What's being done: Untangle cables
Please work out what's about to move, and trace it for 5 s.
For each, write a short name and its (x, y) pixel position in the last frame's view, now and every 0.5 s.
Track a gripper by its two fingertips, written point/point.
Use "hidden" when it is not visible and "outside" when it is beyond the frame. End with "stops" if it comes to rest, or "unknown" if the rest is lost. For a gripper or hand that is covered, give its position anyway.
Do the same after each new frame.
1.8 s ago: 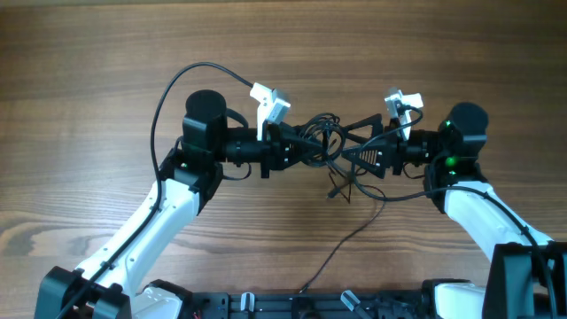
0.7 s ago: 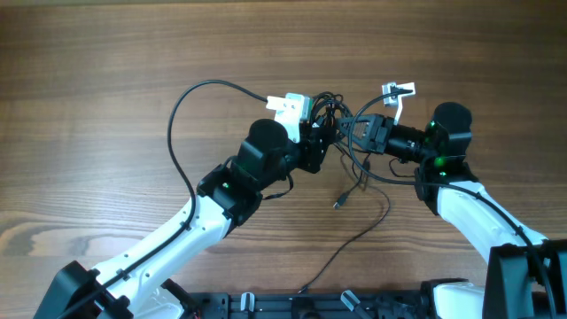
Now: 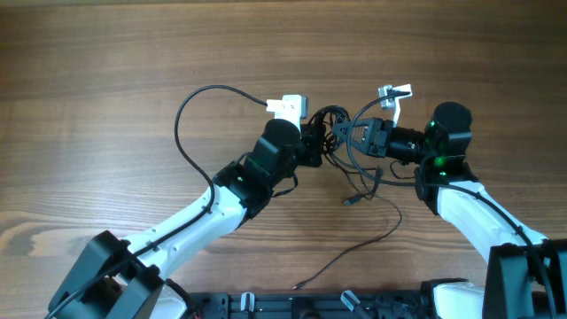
thick black cable: (340, 144) (297, 126) (287, 128) (286, 138) (273, 139) (270, 139) (270, 140) (272, 147) (277, 152) (273, 145) (278, 143)
thin black cable: (354, 188) (324, 171) (315, 171) (317, 177) (313, 175) (312, 175) (313, 179) (312, 187) (313, 191) (335, 176) (369, 164)
medium black cable: (344, 146) (302, 130) (292, 133) (294, 142) (284, 142) (282, 142) (283, 145) (283, 153) (286, 157) (320, 153) (366, 150)
robot's left gripper: (321, 127)/(324, 127) (231, 106)/(231, 106) (274, 101)/(274, 102) (280, 115)/(282, 116) (233, 128)/(249, 123) (230, 140)/(239, 134) (250, 125)/(250, 125) (252, 128)/(252, 128) (272, 138)/(272, 138) (268, 134)/(268, 134) (114, 107)/(114, 107)
robot's right gripper: (333, 128)/(333, 128) (399, 116)/(399, 116) (319, 137)/(323, 131) (308, 129)/(318, 130) (314, 145)/(327, 150) (315, 147)/(327, 152) (297, 143)/(313, 142) (270, 153)/(280, 150) (265, 146)/(276, 142) (356, 153)/(356, 153) (475, 158)/(478, 165)

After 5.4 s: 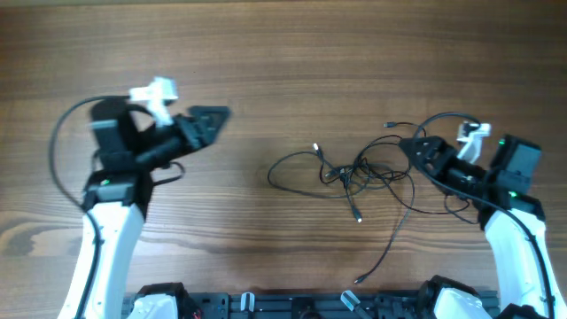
thick black cable: (328, 175) (328, 175) (325, 176) (276, 159) (232, 133) (279, 138) (282, 138) (309, 127) (350, 137) (350, 137) (337, 127)
thin black cable: (390, 191) (390, 191) (388, 192) (350, 180) (289, 163) (275, 173) (284, 181) (343, 162) (390, 168) (390, 168) (376, 174)
medium black cable: (377, 164) (377, 164) (373, 165) (333, 158) (287, 151) (297, 165) (301, 180) (327, 174) (365, 175) (365, 175) (358, 173)
robot's left gripper: (212, 117)/(227, 110) (272, 165)/(297, 172) (275, 167)/(275, 167) (259, 177)/(259, 177) (122, 113)/(122, 113) (283, 113)/(283, 113) (277, 109)/(277, 109) (199, 93)/(199, 93) (183, 90)/(187, 87) (265, 98)/(291, 109) (284, 109)/(284, 109)
robot's right gripper: (401, 142)/(419, 161) (384, 153)/(406, 173) (351, 161)/(381, 166) (365, 160)/(365, 160) (464, 142)/(473, 151) (348, 130)/(368, 129) (267, 151)/(282, 143) (360, 134)/(380, 157) (404, 129)/(429, 150) (417, 136)/(449, 155) (392, 129)/(421, 144)

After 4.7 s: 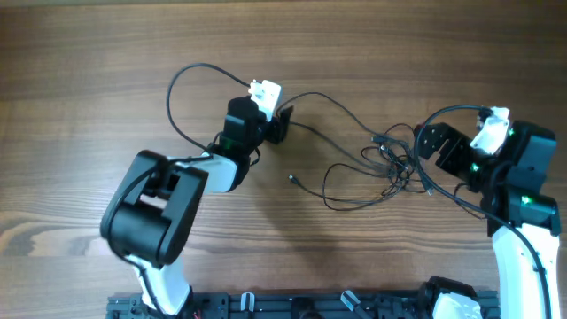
thick black cable: (350, 137) (329, 123) (312, 117) (304, 116) (301, 119) (297, 122) (353, 125) (368, 126) (361, 124) (328, 117) (303, 123)
thin black cable: (390, 168) (367, 175) (342, 173) (331, 173) (327, 169) (342, 140) (392, 140) (403, 142) (400, 143) (363, 156) (345, 167)
medium black cable: (365, 175) (352, 173) (332, 173) (322, 173) (320, 171) (327, 154) (364, 149) (372, 149) (366, 154) (335, 160) (312, 168)
robot's left gripper: (272, 98)/(294, 108) (270, 83)/(270, 83) (269, 84)/(269, 84) (268, 104)/(268, 104) (264, 98)/(264, 98) (247, 118)/(247, 118) (180, 97)/(180, 97) (261, 120)/(273, 118) (264, 129)/(280, 125) (287, 140)/(307, 136) (305, 126)/(319, 123)
robot's right gripper: (416, 129)/(448, 146) (371, 137)/(403, 148) (346, 131)/(361, 132) (301, 134)/(314, 144) (300, 119)/(311, 130) (320, 111)/(320, 111) (452, 106)/(452, 131) (354, 116)/(383, 112) (349, 122)/(364, 119) (332, 108)/(332, 108) (305, 148)/(306, 148)

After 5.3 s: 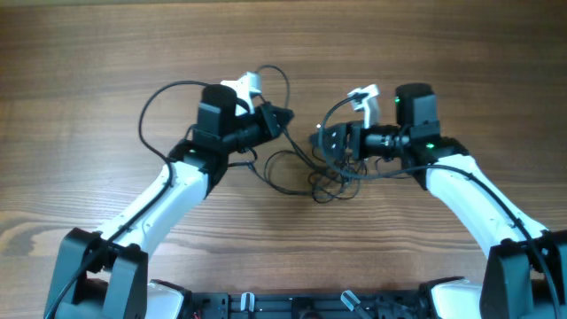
thick black cable: (291, 128) (270, 126) (251, 120) (120, 80) (84, 71) (52, 74) (87, 87) (110, 97) (101, 95) (82, 91) (66, 90)
thin black cable: (338, 173) (328, 159) (345, 157) (456, 152) (439, 155) stops
medium black cable: (299, 173) (297, 166) (311, 163) (418, 142) (400, 131) stops
robot's left gripper: (293, 114)/(293, 114) (262, 106)/(262, 106) (255, 98)/(255, 98) (133, 64)/(133, 64) (48, 26)/(48, 26) (39, 63)/(39, 63) (57, 57)/(61, 18) (115, 84)/(134, 49) (181, 125)/(181, 125) (71, 113)/(71, 113) (16, 100)/(31, 61)
robot's right gripper: (311, 138)/(332, 135) (337, 177)/(360, 185) (344, 170)/(345, 170) (473, 177)/(476, 180) (405, 135)/(431, 151) (374, 136)/(405, 148) (374, 141)/(405, 156) (373, 148)/(405, 162) (377, 151)/(411, 166) stops

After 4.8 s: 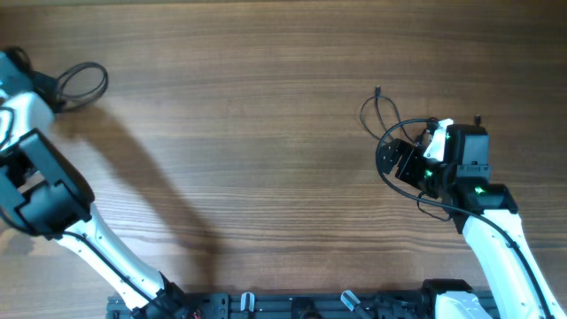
thin black cable: (439, 155) (439, 155) (439, 155) (439, 155) (428, 146) (375, 107) (326, 108) (253, 92) (225, 91) (344, 135) (341, 128)
medium black cable: (400, 131) (400, 131) (400, 131) (400, 131) (395, 131) (364, 131) (305, 125) (237, 107) (209, 105) (317, 152) (317, 150)
robot's left gripper: (42, 94)/(42, 94) (128, 58)/(147, 21) (325, 99)/(369, 95) (409, 165)/(430, 137) (424, 165)/(430, 155) (342, 84)/(342, 84) (332, 91)/(332, 91) (302, 75)/(302, 75) (247, 61)/(254, 65) (277, 79)/(311, 84) (335, 99)/(338, 102)
robot's right gripper: (378, 151)/(412, 167) (377, 151)/(410, 165) (473, 151)/(493, 190) (484, 156)/(501, 198) (480, 161)/(497, 202) (426, 152)/(447, 180) (367, 117)/(386, 134) (348, 122)/(348, 122) (407, 127)/(408, 136) (383, 138)/(389, 152) (382, 141)/(392, 157)

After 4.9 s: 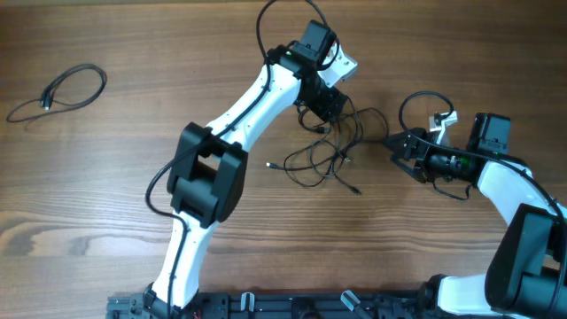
thin black cable: (344, 135) (330, 102) (315, 72) (172, 115) (74, 161) (49, 211) (75, 204) (66, 204) stops
medium black cable: (317, 152) (317, 142) (315, 155) (283, 156) (256, 157) (245, 159) (245, 159) (245, 159) (202, 116) (167, 83) (168, 90)
robot's left gripper: (325, 95)/(342, 111) (341, 57)/(341, 57) outside outside outside (8, 190)/(8, 190) (108, 165)/(102, 125) (218, 135)/(257, 129) (216, 100)/(217, 100) (144, 86)/(152, 78) (127, 49)/(169, 24)
robot's right gripper: (382, 141)/(392, 157) (379, 141)/(389, 153) (362, 133)/(391, 125) (305, 147)/(336, 135) (295, 156)/(325, 148) (298, 163)/(329, 155) (298, 163)/(330, 155) (310, 158)/(344, 160) (324, 159)/(359, 164) (325, 156)/(360, 162) (374, 128)/(420, 134)

